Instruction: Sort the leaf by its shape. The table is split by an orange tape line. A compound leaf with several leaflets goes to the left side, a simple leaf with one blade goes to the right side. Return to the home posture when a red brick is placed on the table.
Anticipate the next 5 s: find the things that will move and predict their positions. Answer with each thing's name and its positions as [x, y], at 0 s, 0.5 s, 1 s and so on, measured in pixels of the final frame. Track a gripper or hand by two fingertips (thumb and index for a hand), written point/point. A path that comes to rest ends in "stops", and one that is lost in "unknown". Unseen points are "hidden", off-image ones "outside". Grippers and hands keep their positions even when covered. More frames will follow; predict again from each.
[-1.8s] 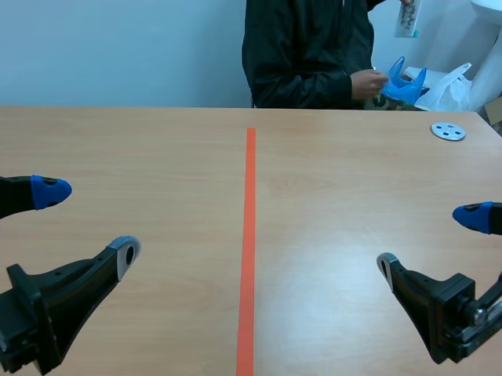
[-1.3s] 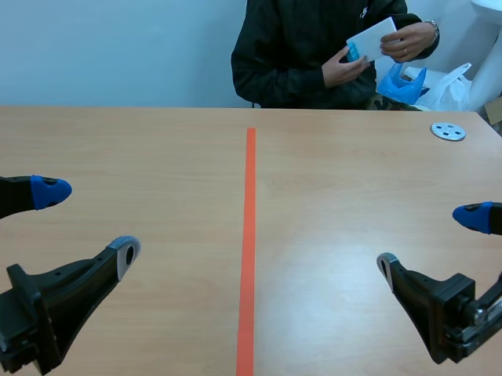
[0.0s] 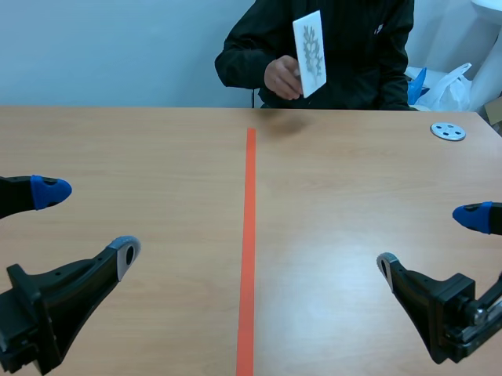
white card with branching lobed leaf: [310, 54] [251, 175] [250, 197] [248, 218] [248, 222] [248, 222] [248, 222] [246, 222] [246, 223] [246, 208] [310, 144]
hand on the left: [300, 71]/[301, 77] [259, 184]/[239, 196] [280, 167]/[251, 185] [302, 151]/[263, 174] [326, 131]/[298, 150] [351, 111]/[338, 121] [370, 102]/[363, 110] [375, 106]/[368, 112] [374, 110]/[368, 113] [373, 110]/[367, 113] outside
hand on the right: outside outside outside outside outside outside outside [424, 112]/[435, 113] [436, 108]/[446, 110] [442, 109]/[454, 110] outside
robot's right gripper: [388, 257]/[459, 216] [388, 257]/[459, 216] [388, 258]/[458, 217] [384, 238]/[454, 197] [340, 223]/[405, 181] [309, 227]/[362, 193] [244, 247]/[290, 210] [234, 241]/[262, 217] [245, 232]/[252, 226] [247, 228]/[249, 226] [291, 145]/[294, 144]

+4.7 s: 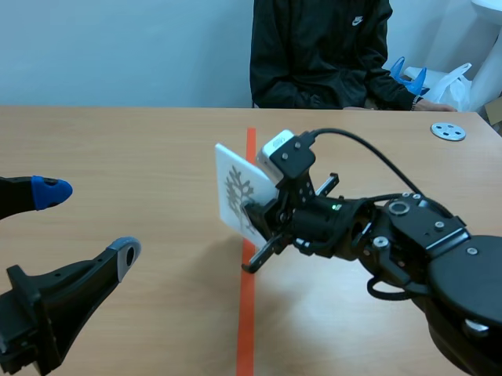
white card with branching lobed leaf: [246, 198] [353, 108] [453, 102] [476, 142] [466, 163] [461, 171] [457, 176] stops
narrow white card with grass spike: hidden hidden hidden hidden hidden hidden [394, 97] [376, 81] [358, 64] [334, 64] [289, 129]
hand on the left: [373, 110]/[367, 113] outside outside outside outside outside outside outside outside [331, 76]/[331, 81] [298, 140]/[285, 147]
hand on the right: [441, 111]/[456, 110] outside [404, 112]/[413, 114] [430, 112]/[444, 116] [402, 81]/[411, 83] [392, 83]/[400, 82] [387, 92]/[395, 90] [377, 71]/[379, 72] [367, 51]/[364, 54] [364, 42]/[358, 46] [388, 81]/[390, 82]
robot's right gripper: [247, 200]/[250, 198] [354, 119]/[357, 118] [447, 114]/[451, 114] [473, 146]/[476, 147] [461, 169]/[465, 170] [449, 178]/[466, 180] [453, 128]/[482, 129] [500, 46]/outside [451, 133]/outside [409, 208]/[476, 187] [412, 211]/[481, 184]

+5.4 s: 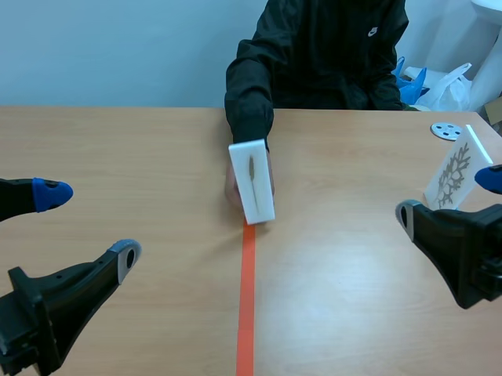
narrow white card with grass spike: [252, 182] [246, 223] stops
hand on the left: [272, 192]/[248, 200] [266, 233]/[239, 239] [266, 230]/[233, 238] [353, 137]/[342, 144] outside outside outside outside outside outside outside
hand on the right: [408, 111]/[417, 111] outside outside [377, 97]/[387, 110] outside outside outside outside outside outside outside
robot's left gripper: [71, 197]/[132, 242] [71, 197]/[132, 242] [71, 197]/[132, 242] [72, 204]/[132, 249] [79, 194]/[136, 251] [112, 205]/[162, 249] [154, 209]/[194, 255] [195, 208]/[229, 255] [217, 222]/[249, 270] [240, 221]/[269, 260] [237, 218]/[257, 244]
robot's right gripper: [401, 207]/[473, 177] [391, 210]/[464, 178] [391, 210]/[464, 178] [391, 210]/[464, 178] [391, 210]/[464, 178] [391, 211]/[465, 178] [394, 216]/[469, 180] stops

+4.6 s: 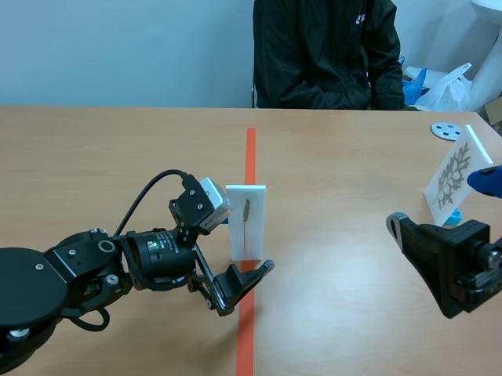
narrow white card with grass spike: [246, 222] [246, 222] [249, 225] [173, 161] [108, 116] [84, 146] [61, 175] [65, 179] [68, 183] stops
white card with fern leaf: hidden hidden hidden hidden hidden hidden hidden hidden [419, 89] [380, 63] [342, 51]
hand on the left: outside outside outside outside outside outside outside outside outside [355, 56]/[369, 66] [336, 57]/[345, 64]
hand on the right: outside outside outside outside outside outside [403, 101]/[410, 103] [407, 91]/[414, 94] [410, 81]/[417, 85] [388, 53]/[385, 61] [373, 57]/[368, 75]
robot's left gripper: [239, 220]/[267, 258] [241, 220]/[258, 241] [251, 227]/[251, 228] [226, 158]/[227, 158] [102, 126]/[103, 126] [69, 165]/[70, 165] [67, 180]/[68, 180] [64, 185]/[74, 184] [40, 154]/[78, 151] [47, 92]/[93, 94] [76, 123]/[128, 150]

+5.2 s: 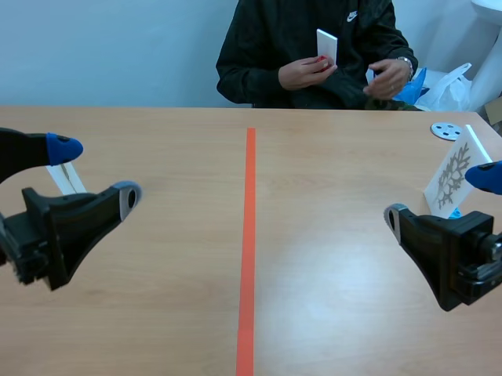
white card with fern leaf: [326, 50] [276, 145] [249, 214] [253, 232] [253, 232] [253, 232] [252, 232] [252, 232] [252, 232] [253, 231] [300, 211]
hand on the left: [324, 57]/[329, 63] [287, 149]/[276, 157] [268, 219]/[245, 224] [316, 175]/[301, 179] [383, 75]/[383, 85] outside outside outside outside outside outside
robot's left gripper: [80, 157]/[133, 191] [80, 197]/[135, 227] [80, 196]/[135, 226] [80, 195]/[134, 224] [80, 195]/[134, 224] [80, 195]/[134, 224] [79, 195]/[134, 227] [78, 195]/[134, 227] [78, 193]/[134, 226] stops
robot's right gripper: [394, 209]/[469, 176] [394, 206]/[467, 173] [394, 206]/[467, 173] [394, 207]/[467, 173] [364, 213]/[430, 182] [294, 226]/[347, 191] [260, 235]/[305, 200] [232, 257]/[271, 223] [246, 249]/[262, 234] [253, 242]/[256, 239] [295, 193]/[298, 191]

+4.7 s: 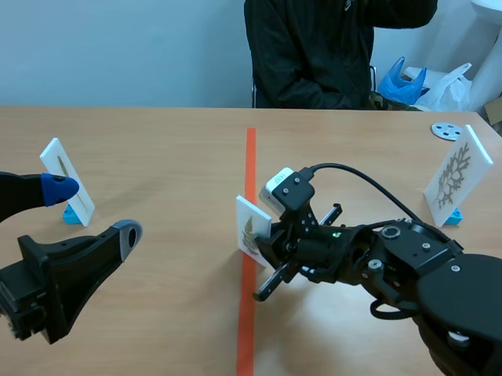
white card with fern leaf: [253, 231] [331, 197] [384, 208] [437, 219] [441, 219] stops
white card with ginkgo leaf: hidden hidden hidden hidden hidden [433, 108] [387, 55] [351, 57] [324, 84] [274, 191] [253, 234]
hand on the left: outside outside outside outside outside [398, 102]/[405, 109] [373, 60]/[385, 68] [337, 55]/[350, 70] [319, 81]/[322, 95] [284, 185]/[263, 197] [287, 210]/[247, 213]
hand on the right: outside outside outside [439, 16]/[447, 20] [405, 106]/[420, 109] [424, 107]/[435, 104] [397, 54]/[394, 57] [362, 61]/[357, 65] [381, 85]/[360, 107] outside outside
robot's left gripper: [77, 190]/[133, 222] [77, 190]/[133, 222] [77, 188]/[133, 220] [77, 188]/[133, 220] [76, 180]/[133, 211] [76, 180]/[133, 211] [76, 180]/[133, 212] [77, 185]/[134, 219] [77, 186]/[134, 222] stops
robot's right gripper: [259, 233]/[262, 231] [345, 208]/[348, 207] [423, 206]/[427, 206] [439, 224]/[442, 224] [433, 222]/[455, 224] [458, 170]/outside [439, 142]/outside [398, 181]/[468, 165] [361, 190]/[427, 174] stops

